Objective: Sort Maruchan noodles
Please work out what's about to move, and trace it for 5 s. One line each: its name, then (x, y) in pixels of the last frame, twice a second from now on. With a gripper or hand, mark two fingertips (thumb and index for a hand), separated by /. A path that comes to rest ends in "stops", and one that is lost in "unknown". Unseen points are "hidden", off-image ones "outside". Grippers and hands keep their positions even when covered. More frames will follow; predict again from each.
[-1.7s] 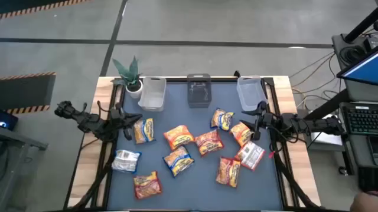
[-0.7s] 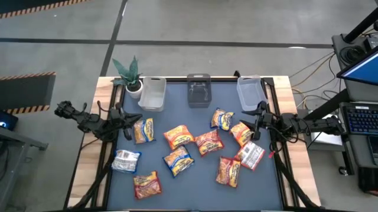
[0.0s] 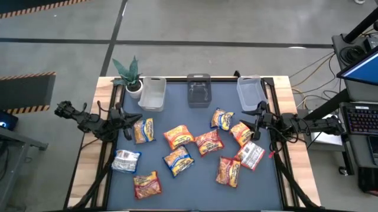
robot's left gripper: (142, 115)/(142, 115) (142, 115)/(142, 115) (142, 115)/(142, 115) (142, 115)/(142, 115) (142, 115)/(142, 115) (137, 109)/(137, 109) (135, 117)/(135, 117) (143, 110)/(143, 110) (161, 122)/(161, 122) (172, 142)/(172, 143) (174, 145)/(174, 145)
robot's right gripper: (237, 122)/(239, 115) (237, 122)/(239, 115) (237, 122)/(239, 115) (237, 122)/(239, 115) (238, 123)/(238, 118) (239, 116)/(240, 112) (239, 111)/(240, 106) (231, 110)/(233, 106) (222, 110)/(225, 106) (216, 113)/(220, 109) (211, 113)/(215, 109)

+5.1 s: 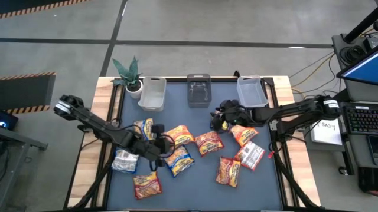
blue ramen packet: (178, 161) (178, 161) (178, 161) (178, 161) (179, 161) (181, 160) (181, 160) (180, 159) (178, 156) (179, 153) (182, 150)
robot's left gripper: (174, 144)/(174, 144) (174, 141)/(174, 141) (172, 148)/(172, 148) (170, 167)/(170, 167) (172, 170)/(172, 170) (169, 167)/(169, 167) (173, 169)/(173, 169) (170, 165)/(170, 165) (170, 162)/(170, 162) (170, 162)/(170, 162) (166, 154)/(166, 154)
robot's right gripper: (210, 114)/(214, 110) (199, 122)/(202, 117) (198, 138)/(200, 134) (191, 149)/(194, 144) (189, 158)/(193, 151) (186, 156)/(192, 148) (185, 157)/(190, 149) (182, 157)/(186, 149) (179, 157)/(182, 151) (179, 154)/(180, 151) (184, 147)/(185, 143)

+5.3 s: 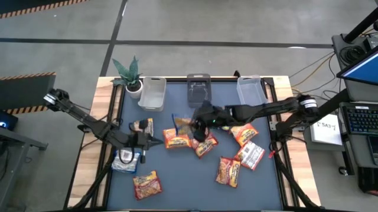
blue ramen packet: (185, 124) (185, 92) (201, 73) (199, 76) (198, 80) (198, 82) (199, 85) (199, 88) stops
human hand: outside outside (239, 207)/(244, 204) (231, 202)/(237, 199) (230, 201)/(236, 198) (231, 200)/(237, 196) outside outside outside outside outside
robot's left gripper: (164, 142)/(164, 142) (162, 130)/(162, 130) (163, 129)/(163, 129) (163, 126)/(163, 126) (164, 128)/(164, 128) (165, 128)/(165, 128) (165, 128)/(165, 128) (165, 128)/(165, 128) (165, 128)/(165, 128) (166, 128)/(166, 128) (166, 130)/(167, 133)
robot's right gripper: (188, 123)/(190, 119) (189, 91)/(190, 87) (204, 75)/(206, 72) (200, 77)/(202, 73) (200, 80)/(202, 75) (201, 79)/(204, 73) (205, 77)/(208, 72) (212, 106)/(212, 105) (211, 125)/(211, 125) (204, 123)/(204, 123) (203, 125)/(203, 125)

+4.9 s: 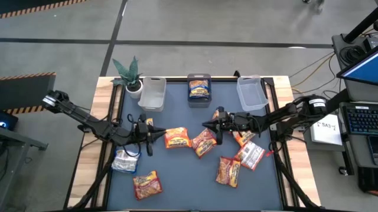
robot's left gripper: (166, 130)/(166, 131) (172, 133)/(175, 142) (180, 140)/(181, 148) (177, 142)/(178, 149) (177, 145)/(177, 145) (179, 141)/(179, 141) (178, 143)/(178, 147) (178, 142)/(179, 150) (179, 143)/(179, 145) (179, 144)/(179, 144) (180, 138)/(180, 138)
robot's right gripper: (202, 125)/(202, 125) (209, 122)/(209, 122) (219, 114)/(219, 114) stops

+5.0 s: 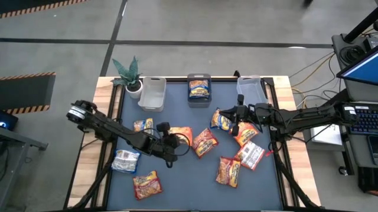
orange ramen packet: (178, 137) (175, 115) (164, 93) (161, 88) (159, 88) (158, 88) (158, 88) (157, 89) (158, 91) stops
robot's left gripper: (180, 138)/(180, 138) (177, 118)/(177, 118) (164, 90)/(164, 90) (156, 84)/(156, 84) (156, 86)/(156, 86) (157, 87)/(157, 87) (158, 85)/(158, 85) (158, 87)/(158, 87) (158, 87)/(159, 87) (160, 88)/(163, 88) (172, 104)/(174, 106)

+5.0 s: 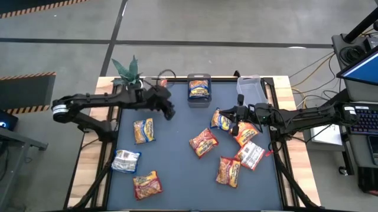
robot's left gripper: (172, 104)/(174, 106) (186, 132)/(187, 135) (194, 142)/(194, 145) (196, 146)/(195, 149) (194, 147)/(194, 149) (194, 147)/(194, 150) (195, 147)/(195, 150) (196, 146)/(196, 149) (196, 145)/(197, 150) (191, 138)/(191, 145) (189, 131)/(189, 139)
robot's right gripper: (219, 113)/(219, 113) (218, 112)/(218, 112) (215, 130)/(215, 130) (218, 140)/(219, 140) (213, 144)/(219, 141) (203, 147)/(208, 142) (200, 141)/(205, 136) (199, 141)/(202, 138) (199, 141)/(202, 138) (199, 140)/(201, 138) (202, 137)/(204, 133)

